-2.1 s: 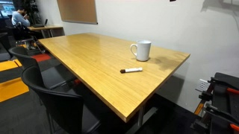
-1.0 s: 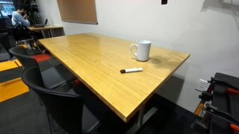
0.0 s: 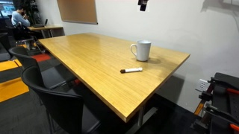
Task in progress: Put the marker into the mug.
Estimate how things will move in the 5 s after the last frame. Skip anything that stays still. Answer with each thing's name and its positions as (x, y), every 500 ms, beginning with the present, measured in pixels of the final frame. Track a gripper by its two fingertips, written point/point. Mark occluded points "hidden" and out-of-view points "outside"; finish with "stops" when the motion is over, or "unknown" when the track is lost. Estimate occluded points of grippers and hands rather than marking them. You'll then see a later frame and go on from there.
gripper: (139, 5)/(142, 11) (131, 22)/(138, 26) (130, 36)/(137, 42) (129, 39)/(136, 45) (126, 46)/(133, 53) (127, 56)/(133, 62) (126, 61)/(132, 68) (125, 66)/(130, 72) (126, 69)/(130, 74) (128, 72)/(129, 73) (124, 68)/(125, 70)

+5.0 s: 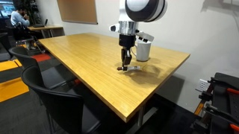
white marker with dark cap: (128, 68) (124, 61) (124, 49) (135, 39) (148, 34) (158, 28) (163, 25) (164, 24) (165, 23) (165, 20) (163, 14)
gripper: (124, 68)/(125, 70) (119, 61)/(119, 63) (120, 49)/(120, 51) (130, 40)/(130, 42) (142, 37)/(143, 38) (151, 32)/(153, 33) (160, 29)/(162, 30) (158, 30)/(160, 31) (158, 30)/(160, 31) (161, 25)/(163, 26) (160, 20)/(163, 19)

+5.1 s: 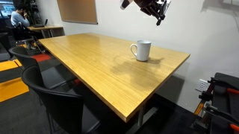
white marker with dark cap: (163, 13) (158, 14) (157, 14) (157, 13) (157, 12) (154, 14) (152, 16) (149, 19) (148, 24) (148, 26) hidden
gripper: (160, 19)/(163, 19) (155, 20)/(159, 19) (154, 21)/(157, 20) (153, 18)/(156, 18) (154, 18)/(157, 17) (155, 21)/(158, 20) (151, 22)/(154, 22) (146, 24)/(149, 23) (146, 30)/(148, 29) (145, 31)/(148, 31) (143, 31)/(147, 31)

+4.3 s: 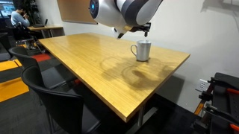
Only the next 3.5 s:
gripper: (145, 31)/(148, 31) (144, 32)/(147, 31) (140, 30)/(148, 30) (137, 26)/(150, 26) (141, 17)/(156, 14) (145, 9)/(164, 2) (154, 6)/outside (165, 5)/outside

